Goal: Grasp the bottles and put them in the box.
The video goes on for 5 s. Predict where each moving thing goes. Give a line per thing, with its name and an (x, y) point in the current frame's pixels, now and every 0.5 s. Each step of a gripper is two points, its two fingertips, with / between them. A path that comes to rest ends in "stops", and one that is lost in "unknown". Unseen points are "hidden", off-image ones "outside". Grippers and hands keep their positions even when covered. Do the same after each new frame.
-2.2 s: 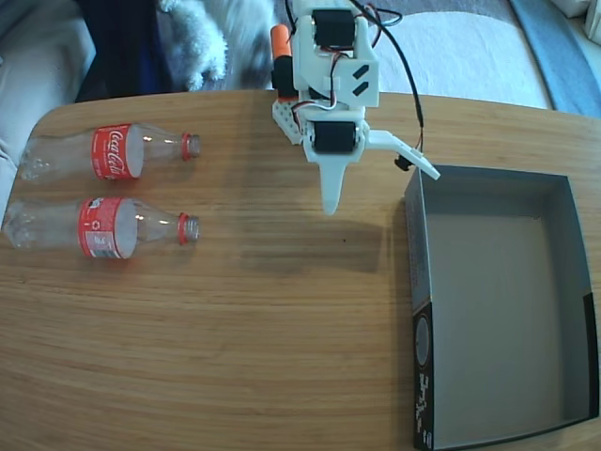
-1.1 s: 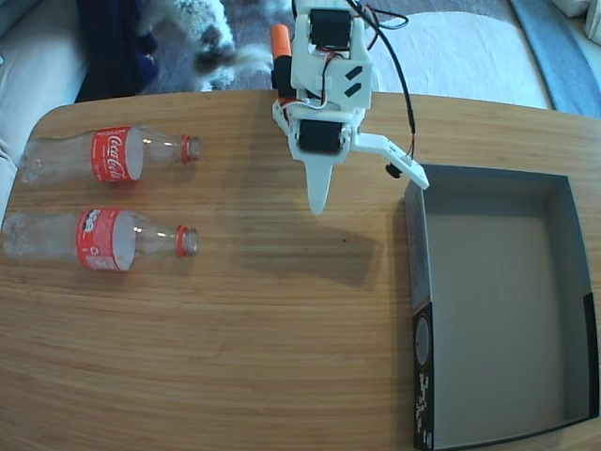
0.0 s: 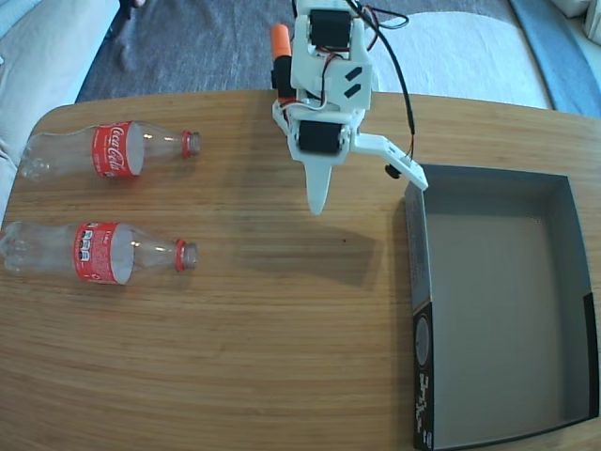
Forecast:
clear Coca-Cola bottle: (98, 252) (98, 252) (98, 245) (99, 242) (98, 243) (98, 245) (98, 244) (99, 244) (99, 243) (99, 241) (99, 232)
gripper: (320, 210)/(320, 210) (291, 205)/(291, 205) (236, 217)/(236, 217) (198, 238)/(198, 238) (193, 204)/(189, 216) (187, 188)/(163, 244) (185, 198)/(172, 257) (169, 217)/(155, 276) (169, 225)/(162, 283) (173, 226)/(167, 283) (173, 226)/(168, 263)

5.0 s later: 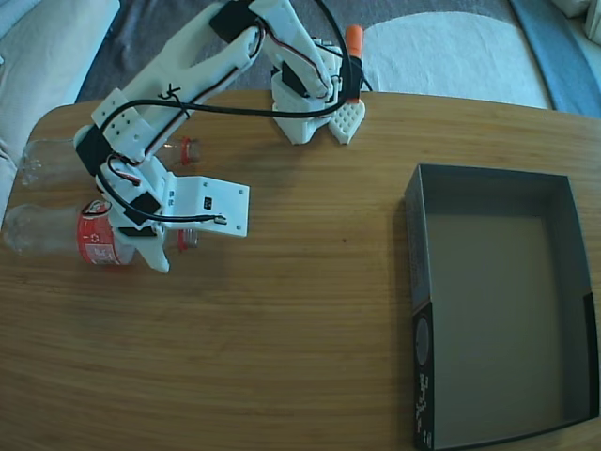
clear Coca-Cola bottle: (100, 232) (88, 231) (74, 240) (57, 251) (64, 269) (113, 295) (194, 319) (299, 336) (413, 344) (503, 334) (531, 321)
gripper: (173, 226)/(168, 266) (169, 230)/(166, 249) (171, 234)/(169, 250) (149, 258)/(147, 274) (167, 284)/(163, 303) (228, 297)/(227, 318) (329, 313)/(333, 335) (436, 289)/(447, 308) (496, 258)/(516, 269) (508, 222)/(526, 227) (501, 214)/(519, 215)

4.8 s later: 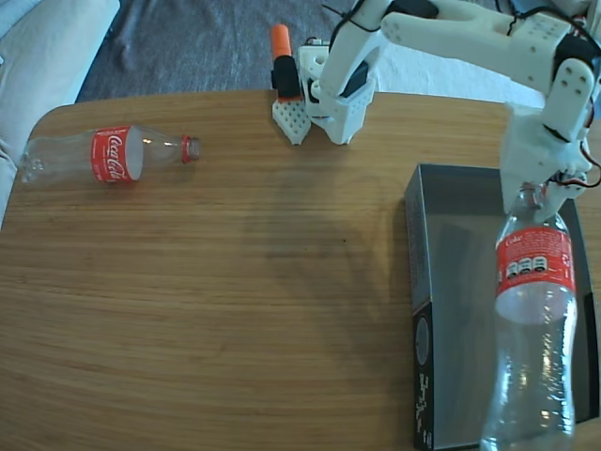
clear Coca-Cola bottle: (534, 321) (526, 321) (510, 324) (506, 304) (505, 298) (505, 300) (499, 305) (482, 312) (473, 314) stops
gripper: (513, 214)/(532, 217) (484, 213)/(501, 214) (468, 214)/(484, 214) (454, 192)/(471, 193) (462, 187)/(478, 188) (462, 191)/(478, 192) (461, 205)/(477, 206) (452, 212)/(467, 214) (448, 213)/(464, 215) (448, 212)/(477, 217) (468, 231)/(500, 238)

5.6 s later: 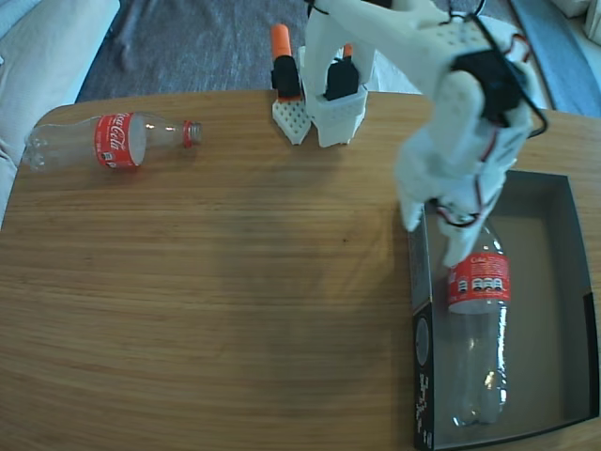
clear Coca-Cola bottle: (112, 142) (111, 146) (110, 148) (110, 148) (110, 152) (109, 156) (111, 146) (109, 153) stops
gripper: (414, 235)/(443, 259) (320, 240)/(335, 276) (228, 212)/(227, 247) (181, 179)/(175, 211) (164, 154)/(154, 184) (153, 131)/(140, 158) (153, 124)/(143, 157) (166, 125)/(156, 171) (189, 121)/(185, 166) (198, 118)/(197, 162) (198, 126)/(195, 170)

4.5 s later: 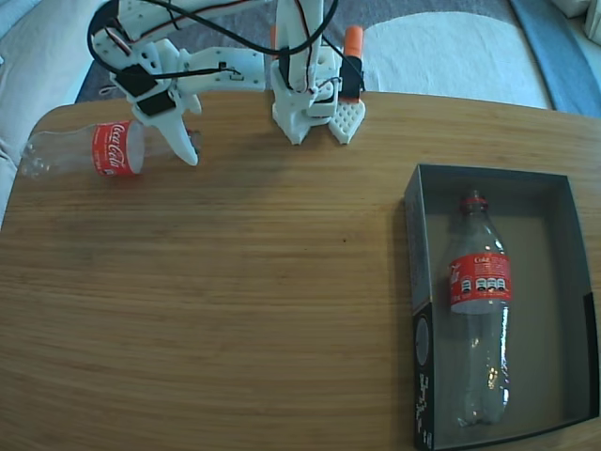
clear Coca-Cola bottle: (110, 149) (109, 153) (109, 154) (109, 155) (109, 157) (108, 157) (107, 155) (105, 153) (98, 157) (79, 177) (61, 196)
gripper: (198, 118)/(197, 162) (197, 127)/(195, 170) (181, 138)/(178, 181) (176, 134)/(170, 177) (180, 142)/(175, 184) (179, 143)/(174, 185) (179, 143)/(174, 185) (180, 144)/(178, 164) (180, 145)/(178, 161) (153, 154)/(152, 169) (145, 171)/(146, 186)

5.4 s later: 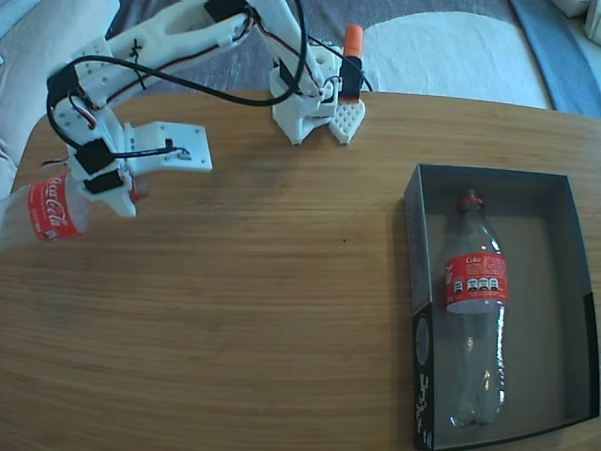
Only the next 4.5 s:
clear Coca-Cola bottle: (47, 210) (75, 253) (103, 295) (131, 338) (221, 373) (450, 380) (503, 341) (549, 300) (574, 286) (567, 304)
gripper: (128, 195)/(130, 211) (138, 246)/(141, 264) (190, 277)/(195, 297) (251, 307)/(258, 328) (356, 320)/(370, 340) (502, 278)/(524, 288) (562, 211)/(581, 214) (555, 172)/(570, 172) (538, 196)/(553, 196) (533, 213)/(547, 214)

